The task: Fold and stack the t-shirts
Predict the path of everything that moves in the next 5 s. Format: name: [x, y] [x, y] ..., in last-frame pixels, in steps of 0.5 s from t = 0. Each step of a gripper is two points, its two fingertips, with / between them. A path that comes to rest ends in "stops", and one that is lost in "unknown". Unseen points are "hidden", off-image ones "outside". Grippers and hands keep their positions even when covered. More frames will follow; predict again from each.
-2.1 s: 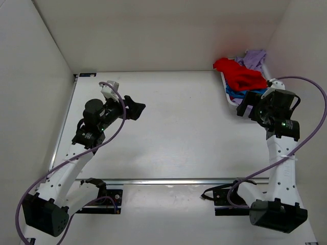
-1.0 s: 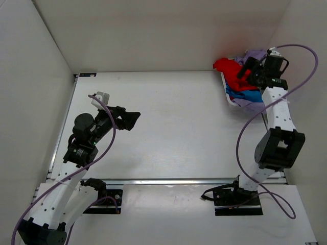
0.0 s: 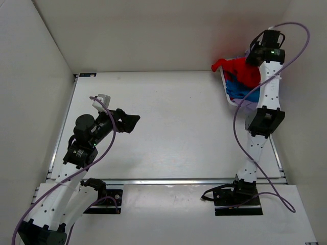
red t-shirt: [243, 71] [215, 64] [181, 103] [166, 133] [166, 133] [166, 133] [164, 132] [159, 131] [151, 129] [148, 125] [155, 115]
robot's left gripper: [125, 112]/[139, 116] [121, 110]/[136, 112] [108, 100]/[125, 103] [129, 135]/[144, 140] [117, 113]/[133, 109] [109, 108]/[123, 104] [108, 109]/[120, 106] [111, 106]/[111, 106] [88, 101]/[88, 101] [94, 109]/[94, 109] [103, 122]/[103, 122]
robot's right gripper: [246, 61]/[248, 62] [234, 11]/[236, 10] [181, 75]/[197, 74] [202, 86]/[218, 86] [189, 134]/[202, 132] [186, 132]/[196, 131] [172, 139]/[181, 137] [167, 145]/[177, 141] [175, 154]/[187, 149] [184, 134]/[185, 134] [200, 109]/[209, 108]

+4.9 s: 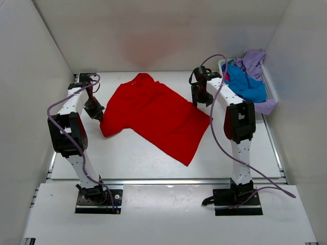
red t-shirt: [155, 115] [156, 115] [156, 115] [156, 116] [156, 117] [151, 116] [142, 113] [151, 112] [163, 97] [145, 76] [138, 88]
robot's left gripper: [101, 120]/[101, 120] [112, 126]/[112, 126] [112, 127]/[112, 127] [111, 126]/[111, 126] [110, 127]/[110, 127] [109, 122]/[109, 122] [80, 68]/[80, 68] [91, 82]/[91, 82] [95, 52]/[95, 52] [81, 41]/[81, 41] [60, 42]/[60, 42]
robot's right gripper: [197, 107]/[206, 106] [189, 151]/[198, 147] [181, 162]/[189, 159] [184, 163]/[191, 161] [187, 164]/[194, 162] [199, 157]/[200, 157] [201, 114]/[203, 114] [219, 89]/[221, 89] [212, 53]/[213, 53] [218, 46]/[220, 46] [220, 66]/[222, 66]

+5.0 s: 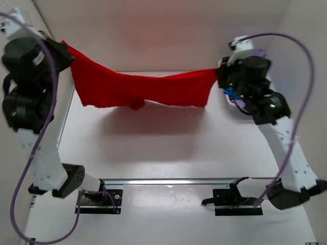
red t-shirt: [138, 87] [145, 102] [145, 102] [138, 60] [144, 93] [156, 116] [159, 119] [159, 103] [153, 79] [154, 98] [156, 110]
robot's left gripper: [64, 43]/[64, 43] [29, 26]/[29, 26] [87, 15]/[87, 15] [73, 1]/[73, 1] [100, 104]/[100, 104] [102, 141]/[102, 141] [97, 138]/[97, 138] [104, 95]/[104, 95] [75, 45]/[75, 45] [76, 61]/[76, 61] [89, 39]/[89, 39]
robot's right gripper: [217, 70]/[218, 70] [247, 39]/[250, 38] [203, 47]/[205, 47] [221, 36]/[223, 35] [209, 106]/[210, 105] [216, 127]/[218, 127] [219, 129]/[221, 129] [212, 88]/[214, 88] [229, 49]/[231, 48] [238, 64]/[241, 64] [212, 66]/[214, 65]

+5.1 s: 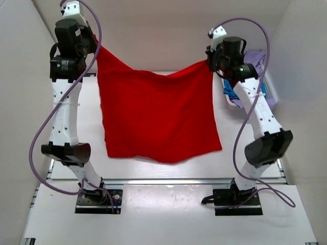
red t-shirt: [157, 113] [150, 64] [161, 102] [160, 126] [160, 127] [162, 128] [164, 124] [163, 122] stops
robot's left gripper: [94, 37]/[94, 37] [78, 26]/[78, 26] [106, 121]/[106, 121] [117, 154]/[117, 154] [116, 158]/[116, 158] [116, 153]/[116, 153] [119, 121]/[119, 121] [120, 107]/[120, 107] [118, 103]/[118, 103] [120, 98]/[123, 97] [108, 119]/[114, 117]
robot's right gripper: [207, 61]/[209, 60] [228, 42]/[230, 41] [216, 117]/[218, 117] [213, 149]/[214, 149] [215, 157]/[217, 157] [221, 167]/[223, 168] [219, 156]/[220, 156] [218, 151]/[219, 151] [217, 143]/[219, 143] [213, 135]/[221, 135] [215, 137]/[227, 137]

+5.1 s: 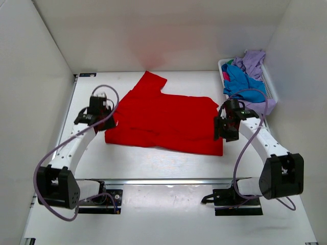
red t-shirt: [163, 120] [163, 120] [163, 121] [162, 122] [160, 124] [159, 127] [158, 128] [158, 128] [159, 129] [159, 132] [159, 133]
robot's left gripper: [108, 126]/[114, 125] [106, 142]/[113, 140] [108, 139]/[108, 139] [107, 142]/[107, 142] [110, 154]/[110, 154] [109, 159]/[109, 159] [107, 157]/[107, 157] [107, 157]/[107, 157] [106, 157]/[106, 157] [106, 157]/[106, 157] [99, 153]/[111, 150]
robot's right gripper: [215, 140]/[227, 140] [213, 146]/[225, 147] [211, 151]/[223, 153] [215, 156]/[217, 157] [219, 159]/[220, 159] [218, 162]/[219, 162] [216, 154]/[224, 156] [219, 151]/[227, 153] [219, 152]/[221, 153] [220, 162]/[221, 163] [218, 159]/[230, 163]

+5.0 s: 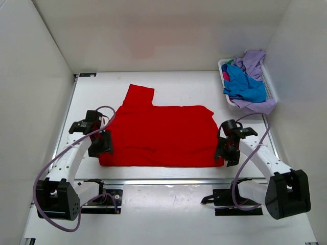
robot's left gripper: [100, 156]/[112, 153] [104, 108]/[115, 104] [117, 86]/[125, 83] [123, 89]/[132, 86] [125, 90]/[134, 88] [128, 89]/[136, 87] [128, 86]/[135, 83] [130, 87]/[136, 85] [140, 88]/[140, 88] [136, 89]/[136, 89] [135, 86]/[135, 86]
robot's right gripper: [217, 161]/[228, 165] [220, 127]/[231, 130] [213, 116]/[221, 119] [212, 111]/[220, 115] [211, 113]/[220, 117] [211, 112]/[221, 115] [213, 112]/[222, 116] [213, 112]/[222, 116] [214, 112]/[222, 116] [213, 106]/[221, 110] [209, 111]/[217, 114]

